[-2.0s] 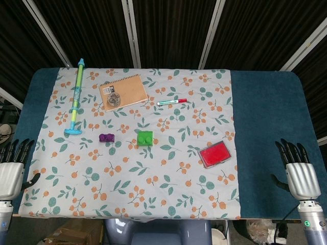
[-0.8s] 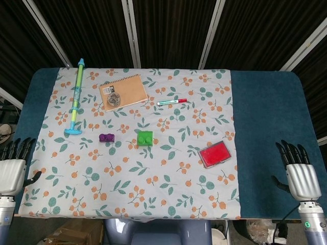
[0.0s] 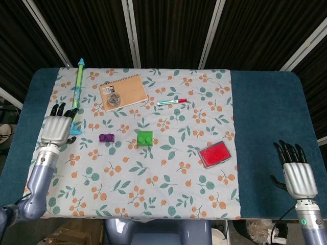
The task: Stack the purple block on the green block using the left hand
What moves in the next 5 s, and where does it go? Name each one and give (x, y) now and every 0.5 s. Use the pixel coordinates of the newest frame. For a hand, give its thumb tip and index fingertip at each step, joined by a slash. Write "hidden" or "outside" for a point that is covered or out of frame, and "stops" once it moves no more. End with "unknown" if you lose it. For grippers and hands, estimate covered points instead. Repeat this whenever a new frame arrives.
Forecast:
purple block: (107, 138) (107, 138) (107, 138) (107, 138) (107, 138) (106, 138) hidden hidden hidden (105, 124) (126, 135)
left robot hand: (76, 138)/(78, 109) (98, 141)/(100, 118) (105, 143)/(108, 121) (108, 144)/(113, 124) (108, 144)/(112, 126) (108, 144)/(112, 129) (108, 143)/(111, 130) (106, 142)/(110, 128) (102, 134)/(105, 120) (105, 131)/(109, 115) (126, 142)/(128, 127)

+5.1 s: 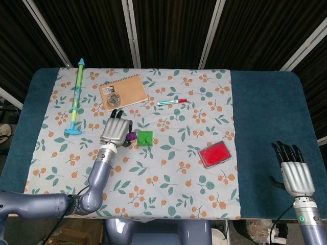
purple block: (129, 137) (133, 129) (138, 132) hidden hidden hidden hidden hidden hidden hidden hidden
left robot hand: (129, 144)/(130, 129) (133, 136)/(139, 121) (139, 140)/(146, 127) (142, 142)/(148, 129) (143, 142)/(149, 129) (144, 142)/(149, 131) (147, 143)/(153, 132) (147, 144)/(152, 133) (146, 143)/(151, 132) (145, 142)/(150, 130) (143, 141)/(148, 129)

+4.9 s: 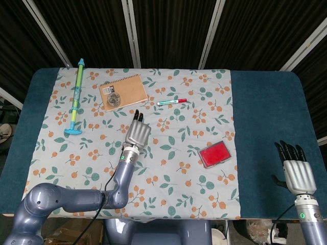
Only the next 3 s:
left robot hand: (143, 141)/(148, 129) (142, 141)/(147, 129) (142, 141)/(147, 124) (141, 141)/(147, 119) (130, 145)/(138, 118) (91, 157)/(94, 128) (62, 178)/(62, 142)
right robot hand: (272, 175)/(275, 143) (272, 176)/(274, 142) (272, 175)/(274, 142) (272, 175)/(274, 142) (272, 175)/(274, 142) (268, 176)/(270, 143) (266, 177)/(267, 144)

